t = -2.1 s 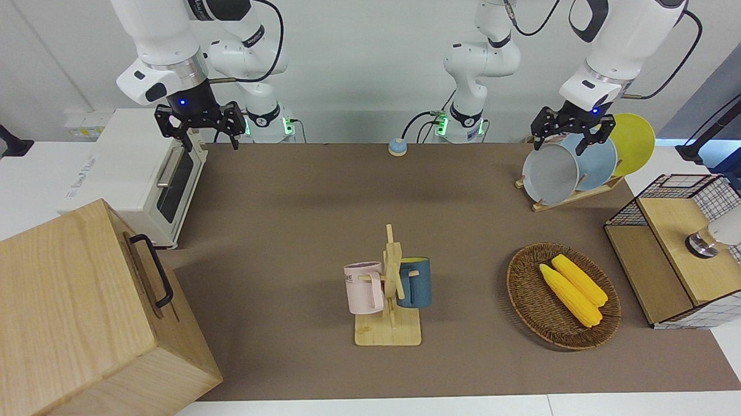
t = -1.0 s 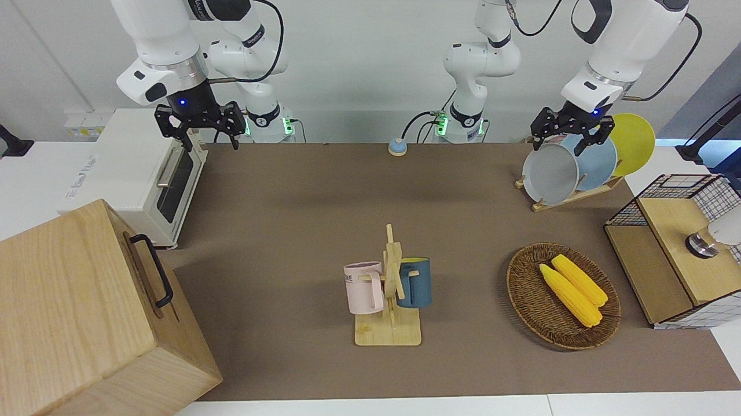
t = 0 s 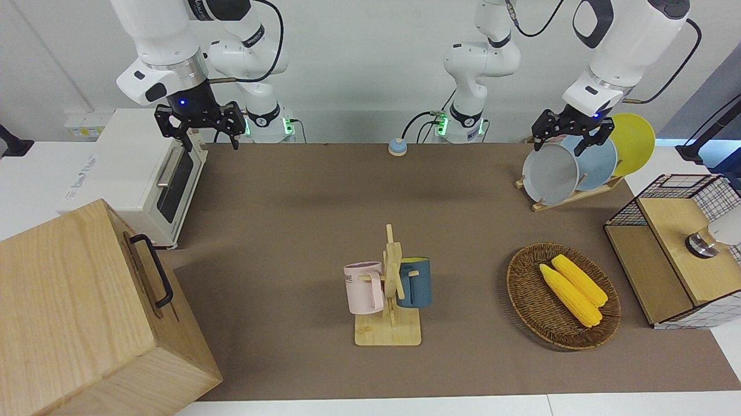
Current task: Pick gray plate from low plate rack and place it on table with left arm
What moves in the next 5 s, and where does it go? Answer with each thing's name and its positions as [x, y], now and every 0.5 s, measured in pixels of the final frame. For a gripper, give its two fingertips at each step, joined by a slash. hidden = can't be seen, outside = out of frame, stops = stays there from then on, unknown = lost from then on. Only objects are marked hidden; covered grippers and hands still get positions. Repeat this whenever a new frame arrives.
robot's left gripper: [538, 148]/[575, 153] [545, 146]/[583, 151] [565, 142]/[600, 147] [560, 144]/[594, 148] [558, 150]/[592, 153] [557, 155]/[590, 158] [555, 162]/[586, 165] [550, 167]/[581, 170] [552, 169]/[576, 171] [561, 172]/[567, 172] [562, 172]/[566, 172]

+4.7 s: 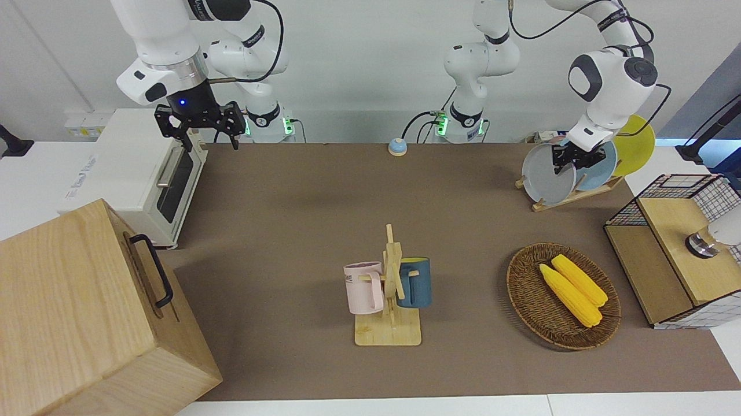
gray plate: [549, 173] [550, 173] [556, 166] [562, 153] [551, 142] [531, 140] [511, 148] [499, 160] [490, 172] [486, 178] [480, 183]
robot's left gripper: [562, 172]/[566, 172] [562, 172]/[566, 172] [566, 167]/[570, 167] [577, 152]/[580, 152] [565, 141]/[568, 141] [537, 143]/[539, 144] [528, 149]/[530, 150] [511, 163]/[513, 164] [504, 174]/[506, 175] [498, 182]/[500, 183] [495, 187]/[497, 188]

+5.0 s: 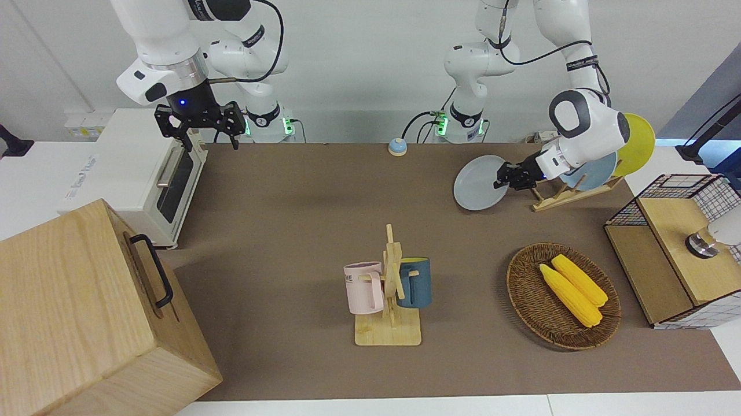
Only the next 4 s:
gray plate: [480, 183] [477, 186] [474, 188] [471, 190] stops
robot's left gripper: [495, 187]/[497, 188] [491, 190]/[493, 191] [484, 193]/[486, 194] [477, 194]/[487, 200] [483, 191]/[504, 203] [511, 179]/[537, 187] [530, 156]/[563, 161] [540, 138]/[576, 144] [518, 141]/[557, 142]

